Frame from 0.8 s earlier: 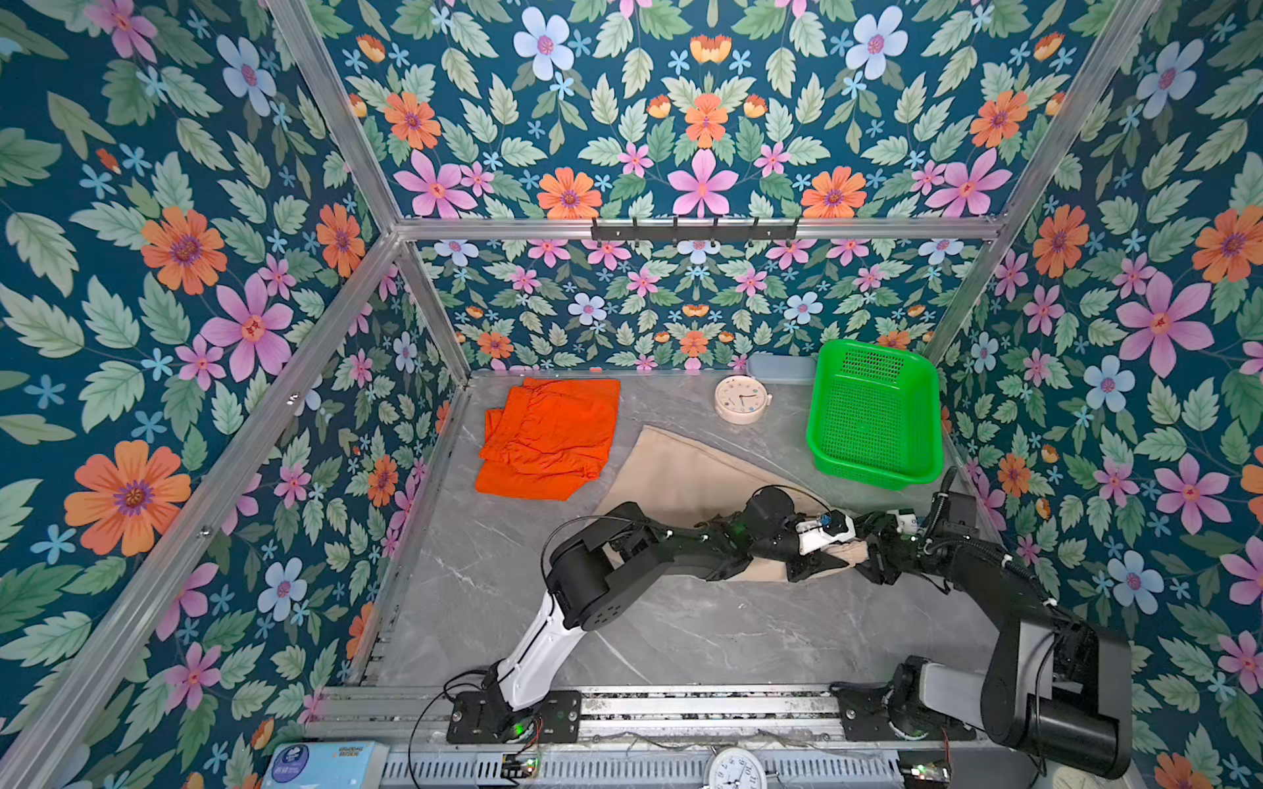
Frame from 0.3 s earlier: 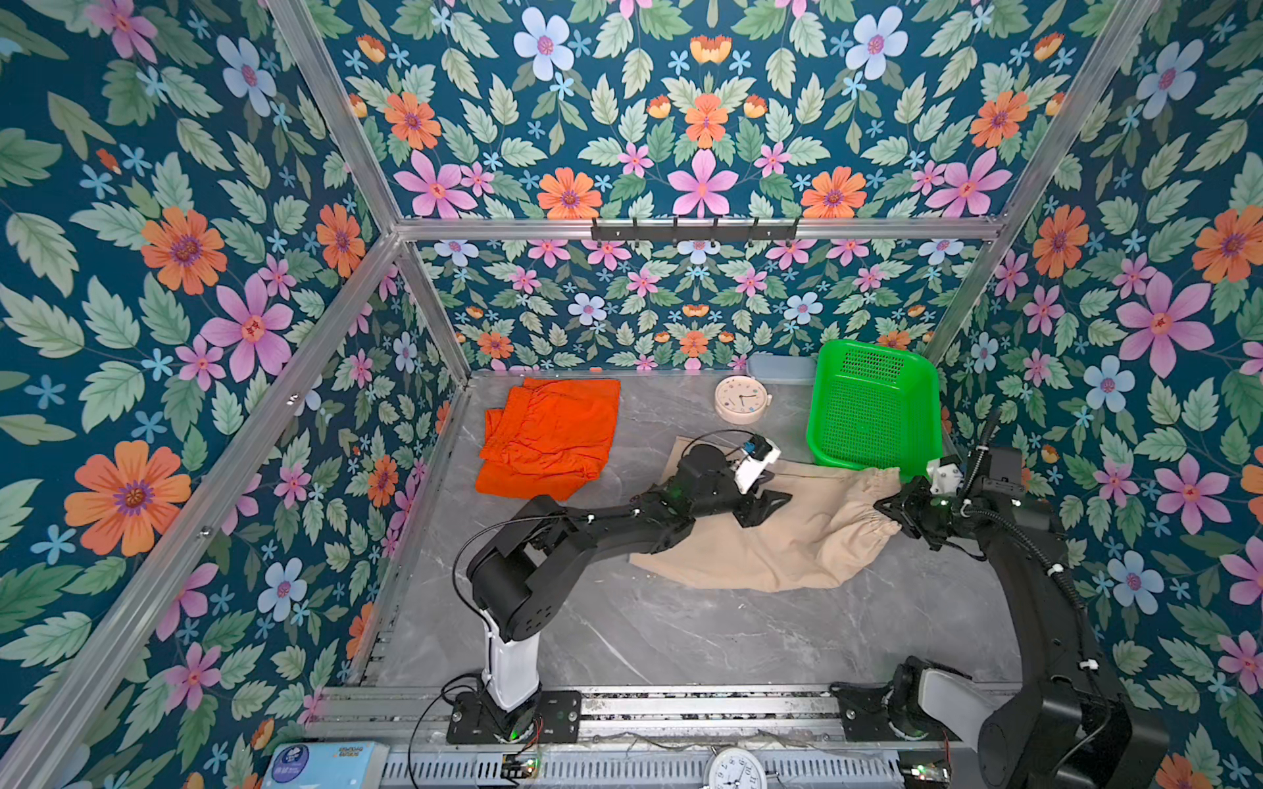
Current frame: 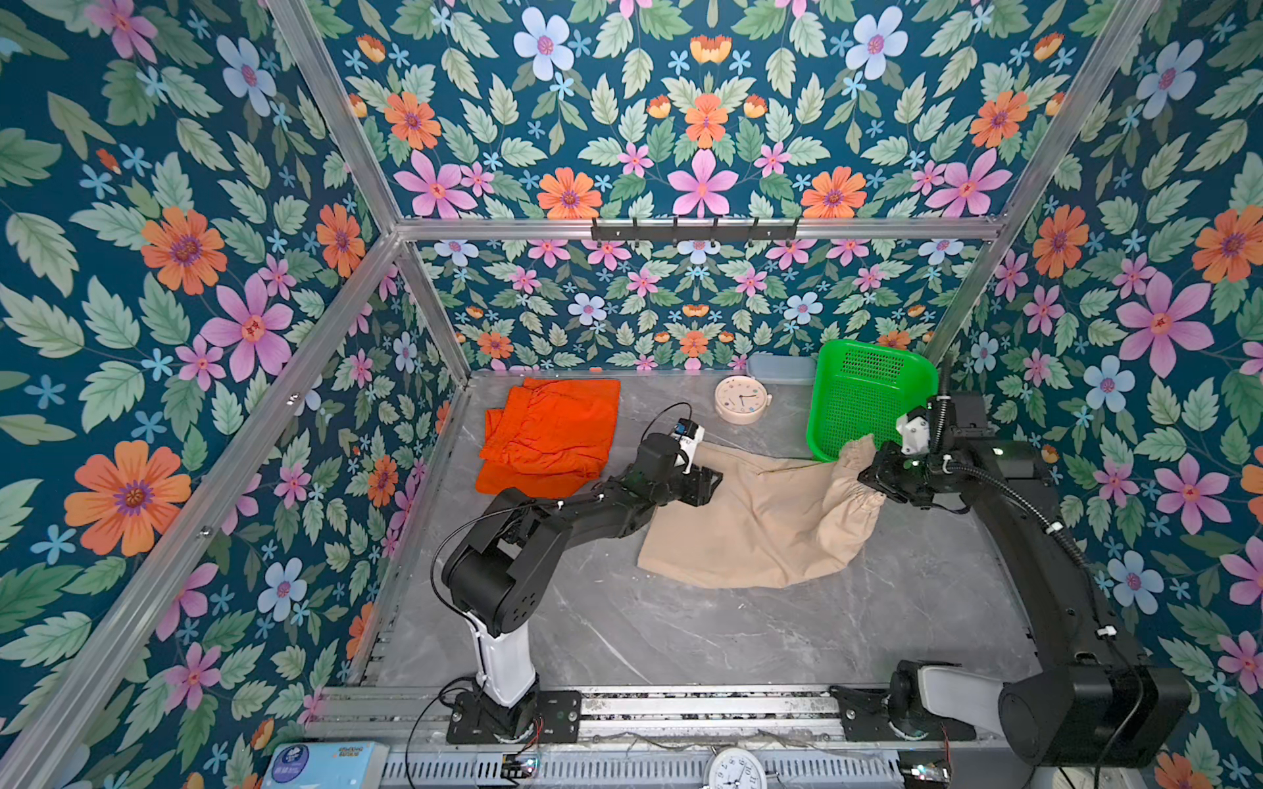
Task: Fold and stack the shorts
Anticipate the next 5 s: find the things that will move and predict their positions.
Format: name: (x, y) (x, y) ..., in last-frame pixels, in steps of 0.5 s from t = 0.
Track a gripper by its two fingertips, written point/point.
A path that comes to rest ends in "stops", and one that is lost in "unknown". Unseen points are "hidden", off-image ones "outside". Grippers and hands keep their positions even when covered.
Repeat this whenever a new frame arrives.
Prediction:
beige shorts: (758, 517) (737, 514) (722, 514) (716, 514) (717, 513) (718, 512) (716, 510) (716, 511) (716, 494) (683, 462) (604, 420)
robot's left gripper: (698, 469)/(719, 476) (656, 496)/(674, 495) (659, 496)/(673, 495) (651, 497)/(670, 495) (632, 478)/(660, 473) (650, 506)/(670, 499) (657, 503)/(674, 500) (669, 507)/(679, 505) (676, 479)/(678, 479) (638, 436)/(640, 436) (557, 397)/(559, 396)
robot's right gripper: (859, 476)/(863, 479) (807, 449)/(811, 450) (725, 459)/(730, 459) (679, 489)/(695, 488) (720, 465)/(748, 472) (775, 512)/(798, 528) (760, 507)/(777, 521) (759, 518)/(761, 521) (762, 495)/(763, 495) (731, 455)/(731, 456) (655, 411)/(656, 412)

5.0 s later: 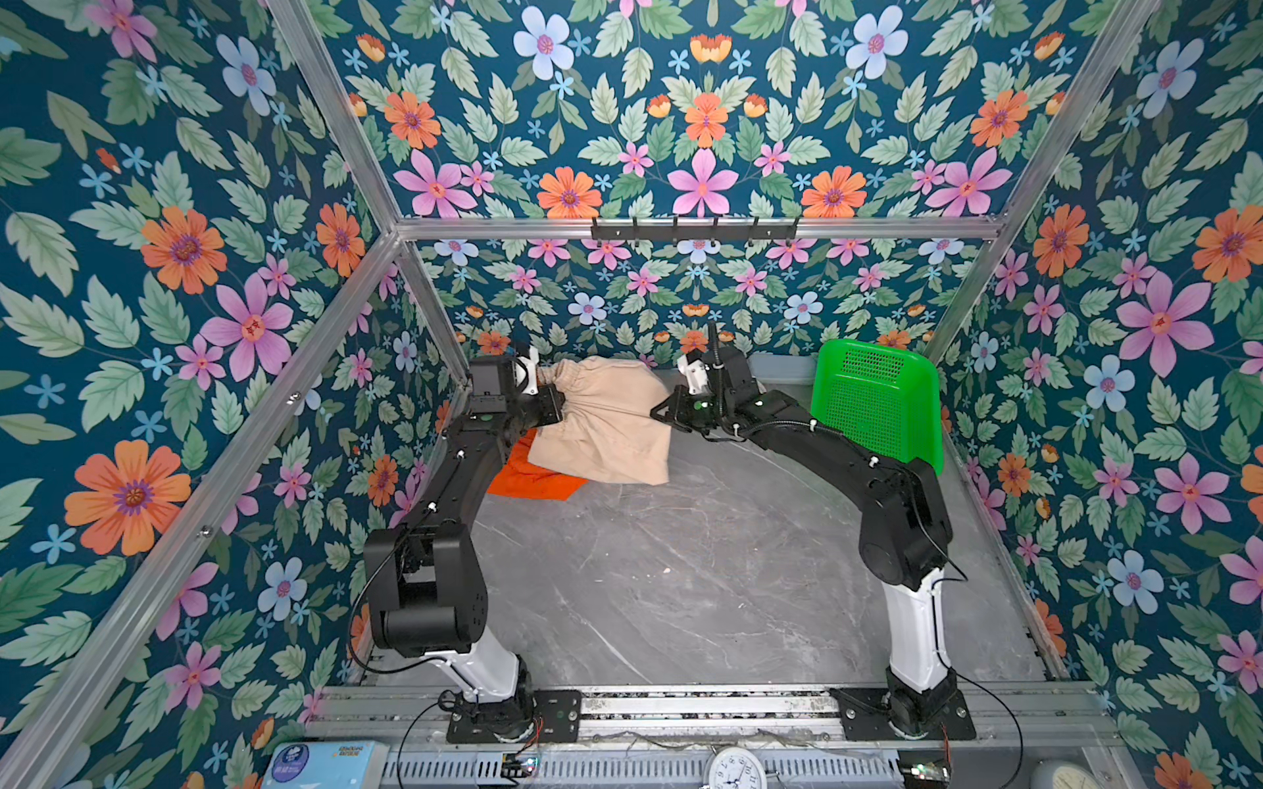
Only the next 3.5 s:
beige shorts: (604, 420) (560, 412) (548, 424) stops
robot's left gripper: (557, 397)/(559, 396) (518, 385)/(521, 385) (515, 411)/(518, 411) (474, 388)/(508, 382) (474, 428)/(513, 419) (492, 488)/(540, 479) stops
robot's right gripper: (655, 411)/(655, 412) (610, 405)/(611, 405) (598, 428)/(601, 430) (607, 413)/(623, 422) (691, 401)/(729, 406) (834, 456)/(883, 463) (858, 497)/(906, 505) (845, 491)/(891, 494)

